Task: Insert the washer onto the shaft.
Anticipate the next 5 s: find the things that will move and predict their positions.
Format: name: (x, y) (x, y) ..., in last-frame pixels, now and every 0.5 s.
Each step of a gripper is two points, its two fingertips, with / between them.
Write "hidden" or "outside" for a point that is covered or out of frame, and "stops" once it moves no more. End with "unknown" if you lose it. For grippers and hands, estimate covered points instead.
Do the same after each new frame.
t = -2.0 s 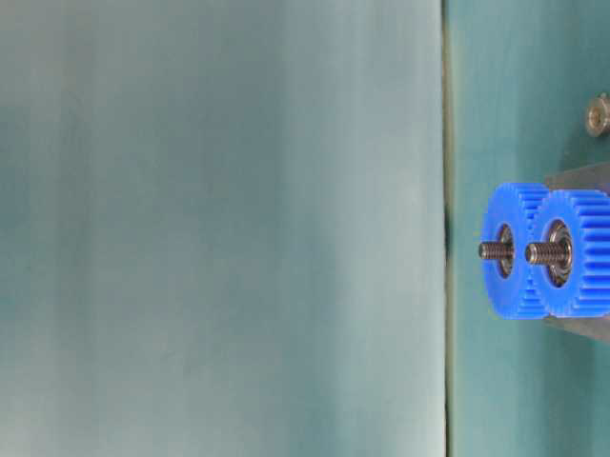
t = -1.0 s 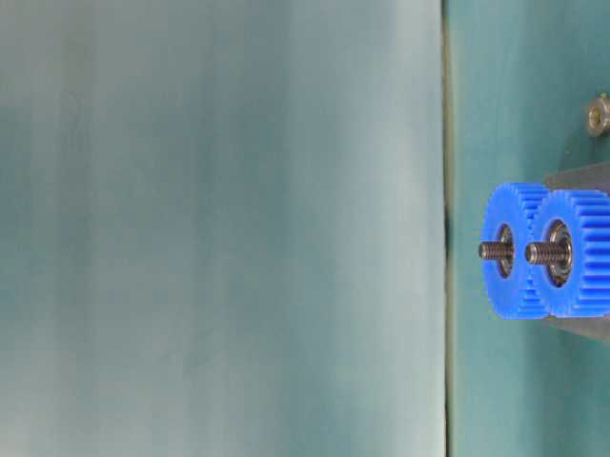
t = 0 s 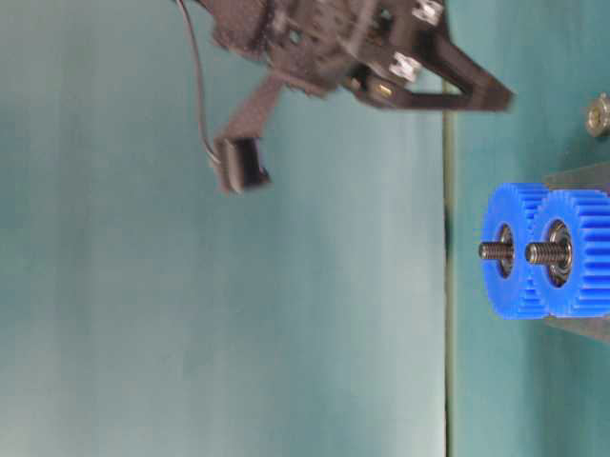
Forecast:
metal washer: (599, 116) (599, 116) (599, 116) (599, 116) (599, 116) (599, 116) (523, 137) (441, 203) (451, 258) (475, 248) (477, 249)
black robot gripper: (511, 99)/(498, 101) (585, 105)/(571, 109) (608, 115)/(598, 118) (608, 116)/(602, 120) (608, 114)/(602, 119) (608, 111)/(604, 116) (536, 132)/(528, 135) (453, 197)/(447, 199) (464, 254)/(458, 255) (488, 246)/(482, 246) (490, 248)/(484, 248)

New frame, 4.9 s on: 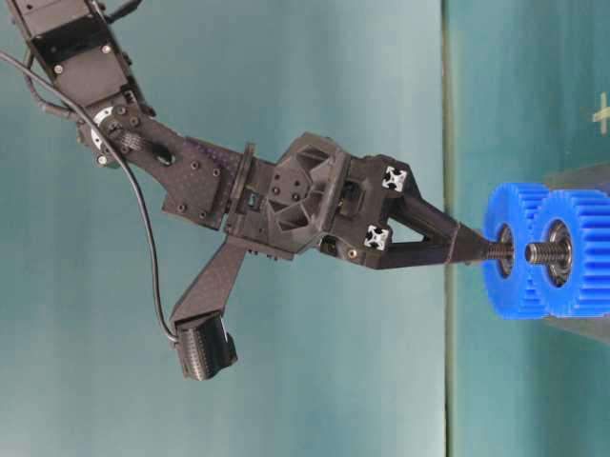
metal washer: (475, 248) (483, 251) (492, 252) (502, 250) stops
black robot gripper: (488, 248)/(482, 248) (496, 250)/(490, 250) (503, 252)/(494, 251) (492, 245)/(471, 241) (405, 185)/(394, 186) (486, 90)/(471, 97) (606, 74)/(606, 84) (608, 75)/(608, 85) (608, 73)/(608, 82) (593, 89)/(592, 97) (544, 152)/(540, 158)

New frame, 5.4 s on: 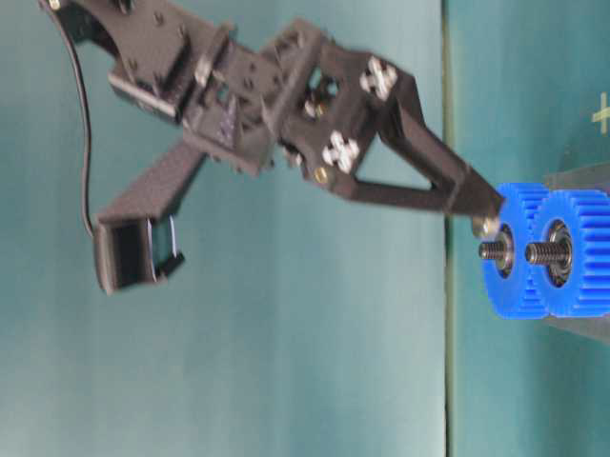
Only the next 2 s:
metal washer: (486, 216) (513, 251) (520, 252) (526, 253) (532, 253)
black robot gripper: (502, 206)/(495, 209) (529, 243)/(521, 246) (537, 244)/(529, 246) (544, 245)/(536, 247) (550, 246)/(541, 248)

